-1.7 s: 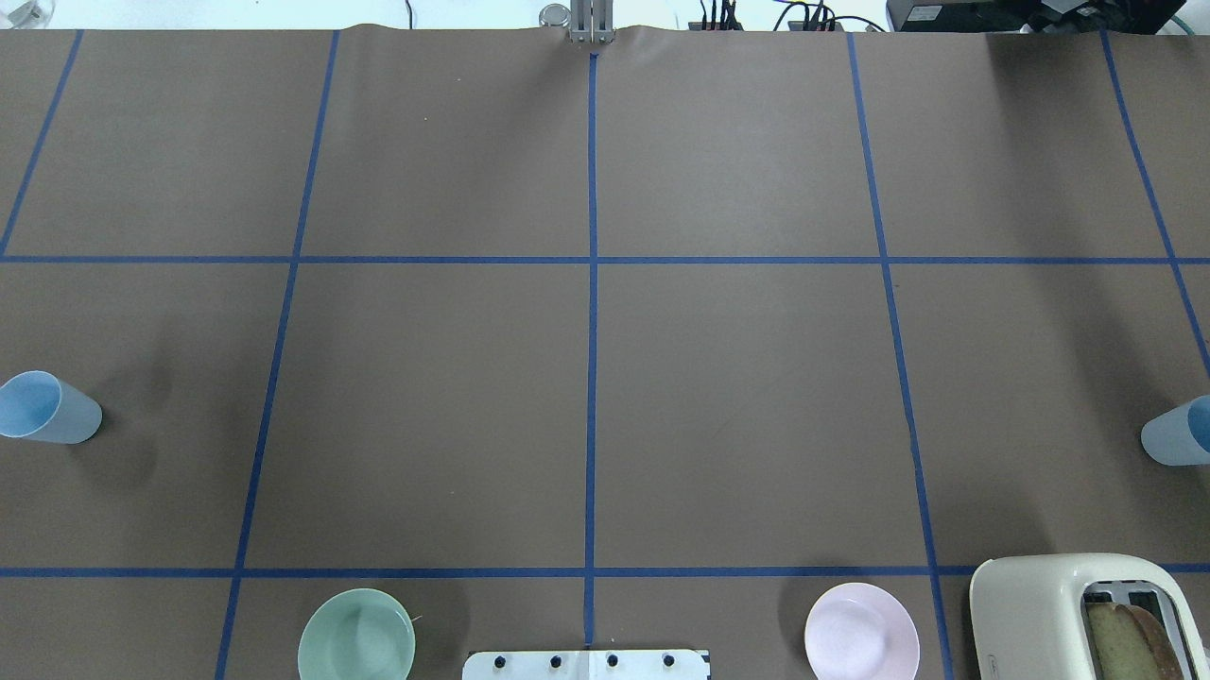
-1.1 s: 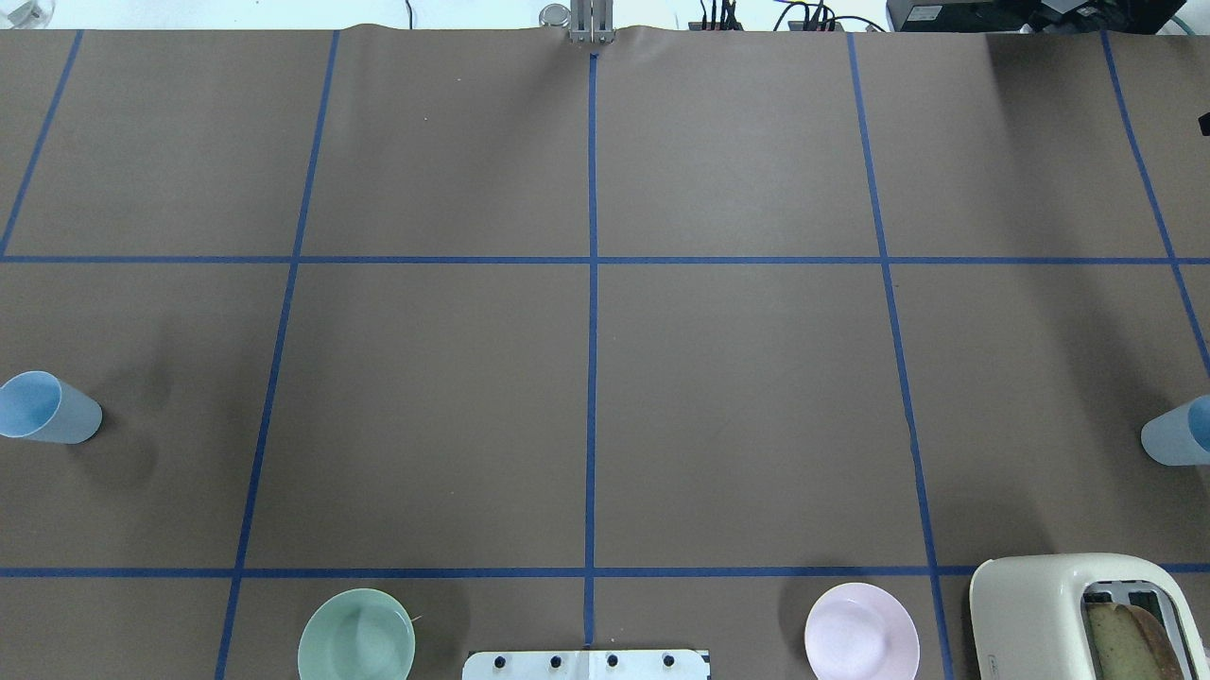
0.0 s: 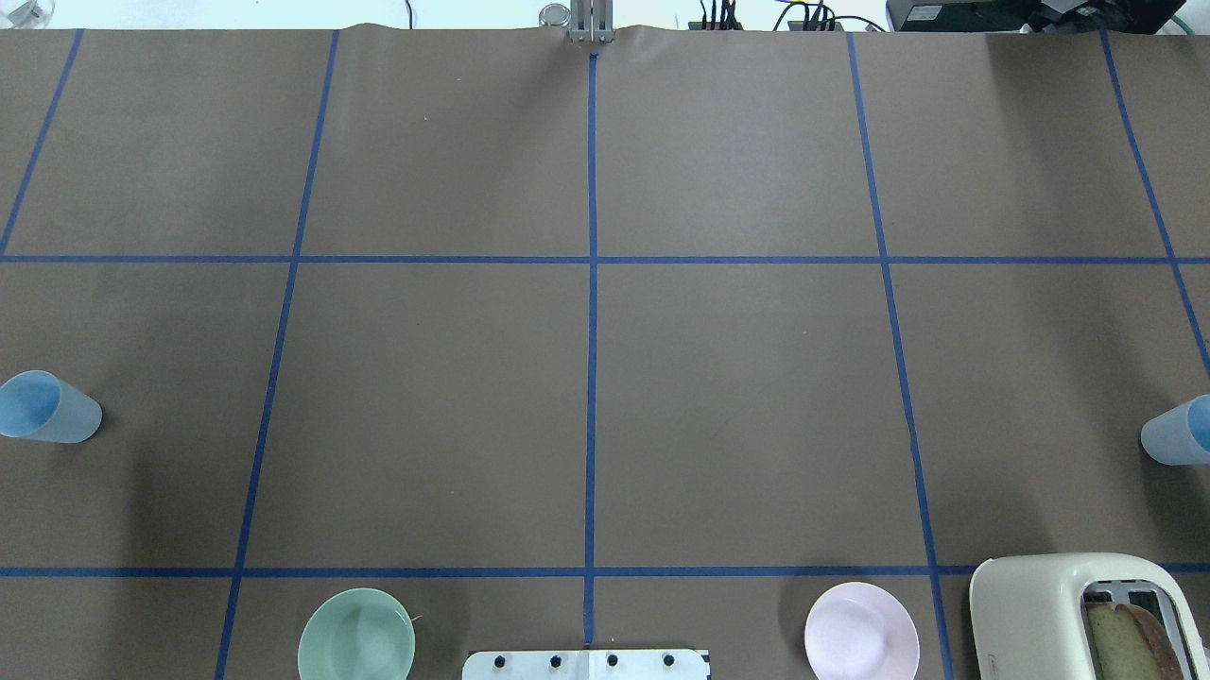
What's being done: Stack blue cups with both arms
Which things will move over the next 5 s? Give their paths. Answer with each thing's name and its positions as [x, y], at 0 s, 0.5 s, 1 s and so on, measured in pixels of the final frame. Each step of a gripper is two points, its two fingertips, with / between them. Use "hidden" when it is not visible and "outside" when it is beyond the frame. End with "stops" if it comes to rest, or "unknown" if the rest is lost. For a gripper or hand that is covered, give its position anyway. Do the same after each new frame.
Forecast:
light blue cup: [47, 408] [47, 408] [47, 408] [47, 408] [48, 406] [49, 402] [84, 380] [132, 352] [189, 307] [247, 277] [304, 257]
robot's left gripper: outside outside/[28, 360] outside/[37, 379] outside/[28, 392] outside/[27, 394] [12, 391]/[25, 394] [31, 391]/[32, 391] [95, 352]/[97, 352] [161, 296]/[163, 296] [219, 255]/[221, 255] [279, 246]/[281, 246]

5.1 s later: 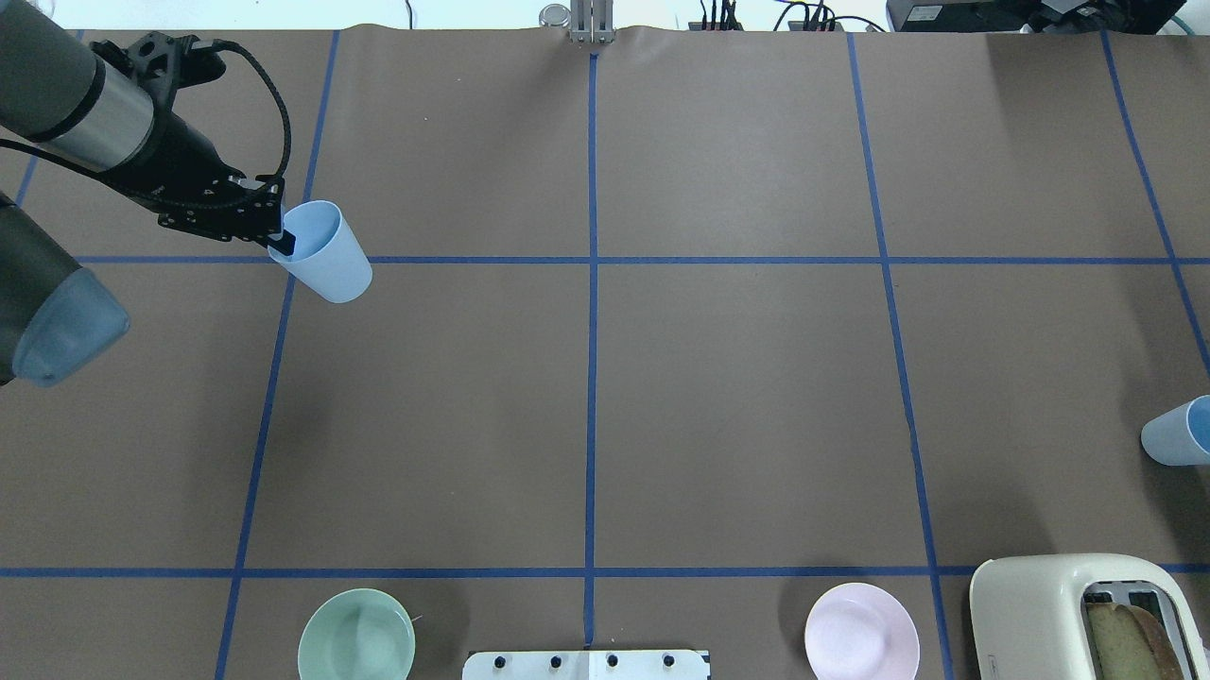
light blue cup: [320, 251] [367, 260] [409, 269] [439, 276] [478, 286] [519, 307] [551, 326] [575, 343] [585, 358] [589, 371] [592, 378]
light blue cup: [1187, 431] [1187, 431] [1187, 431] [1186, 424] [1175, 379] [1151, 301] [1125, 212] [1102, 138] [1089, 104] [1088, 97] [1074, 88]
robot's left gripper: [288, 247]/[290, 246] [333, 255]/[336, 255] [373, 264]/[375, 264] [407, 275]/[409, 275] [445, 284]/[447, 284] [496, 308]/[499, 308] [536, 332]/[538, 332] [550, 343]/[552, 343] [555, 356]/[557, 356] [559, 363]/[563, 363] [547, 359]/[592, 354]
robot's right gripper: outside outside outside outside [1204, 383]/[1206, 382] [1180, 295]/[1182, 295] [1146, 187]/[1148, 187] [1125, 116]/[1127, 116] [1119, 103]/[1122, 104] [1122, 98]/[1125, 99] [1109, 89]/[1111, 89]

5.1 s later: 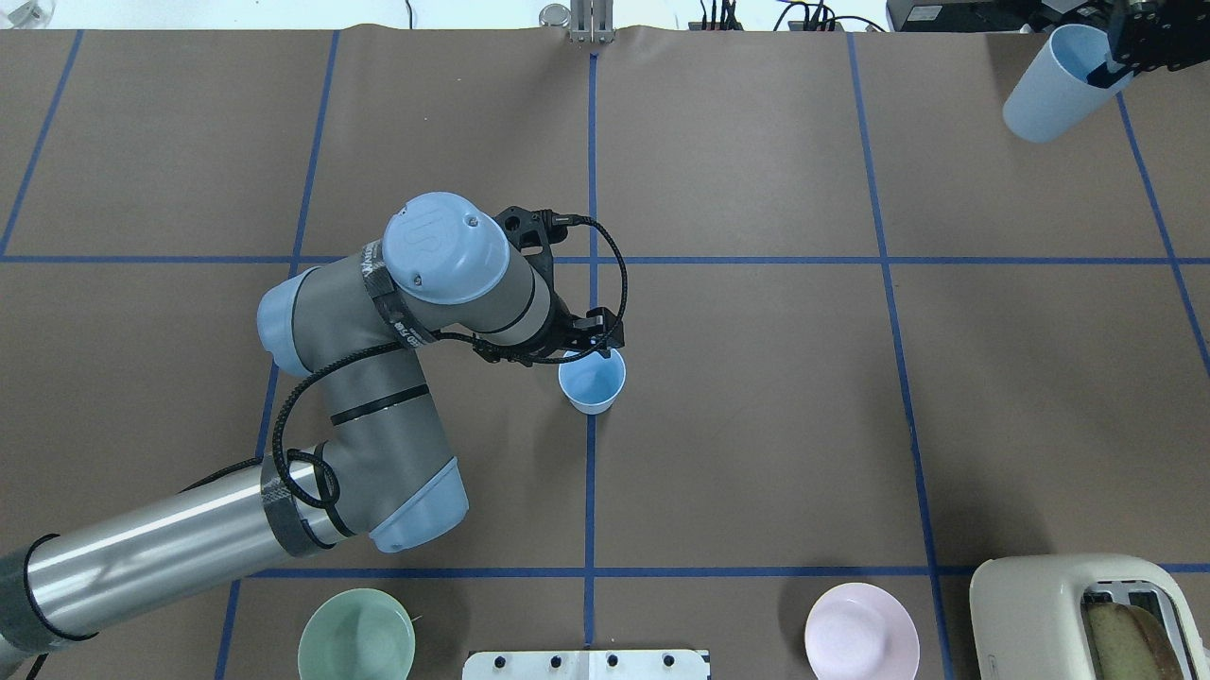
light blue cup: [1063, 83] [1018, 85] [855, 130] [731, 188] [663, 254] [621, 289] [595, 313] [590, 332] [594, 348] [590, 358] [593, 366]
robot's left gripper: [537, 355]/[598, 349] [476, 311]/[547, 305] [371, 245]/[439, 245] [240, 211]/[303, 216] [137, 204]/[197, 213] [74, 192]/[133, 200] [17, 162]/[73, 164] outside/[15, 145] outside stops
robot's right gripper: [1093, 85]/[1095, 86] [999, 96]/[1002, 97] [882, 139]/[885, 140] [761, 198]/[764, 199] [693, 262]/[696, 263] [654, 298]/[657, 299] [625, 316]/[627, 316] [621, 341]/[623, 342] [627, 353]/[630, 353] [623, 364]/[625, 365] [623, 365]/[626, 365]

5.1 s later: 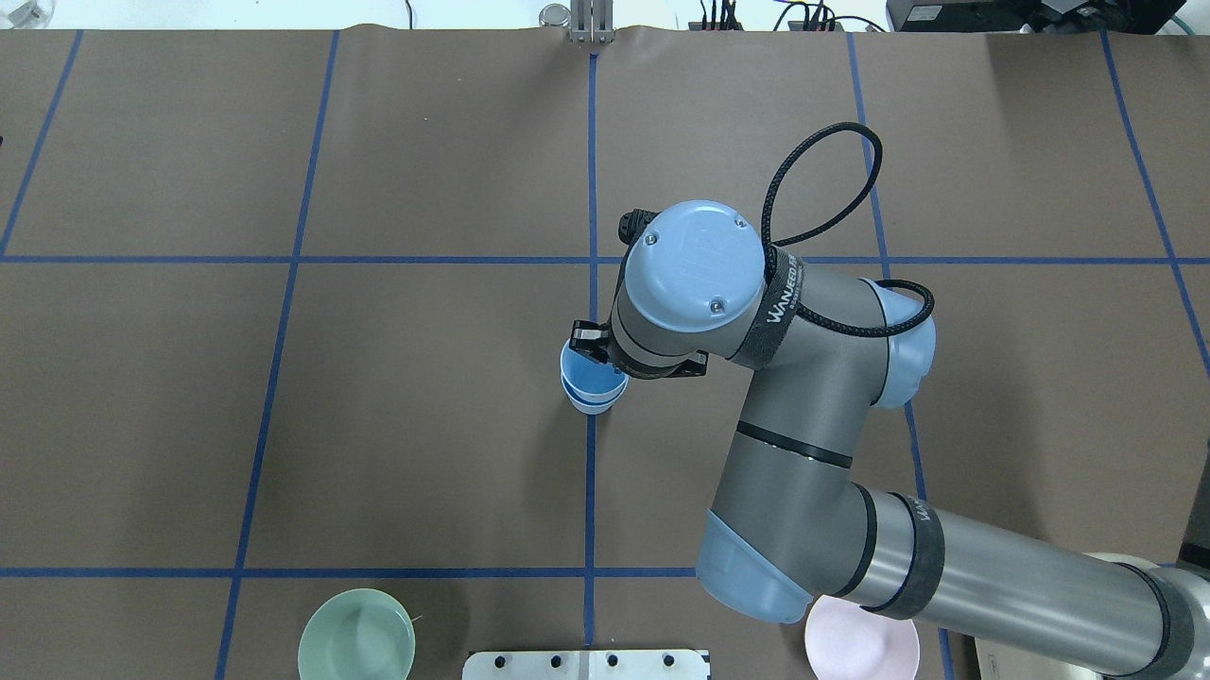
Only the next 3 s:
robot's right gripper: [623, 363]/[632, 365] [605, 326]/[667, 339] [700, 175]/[783, 193] [943, 82]/[1026, 88] [1203, 102]/outside outside outside

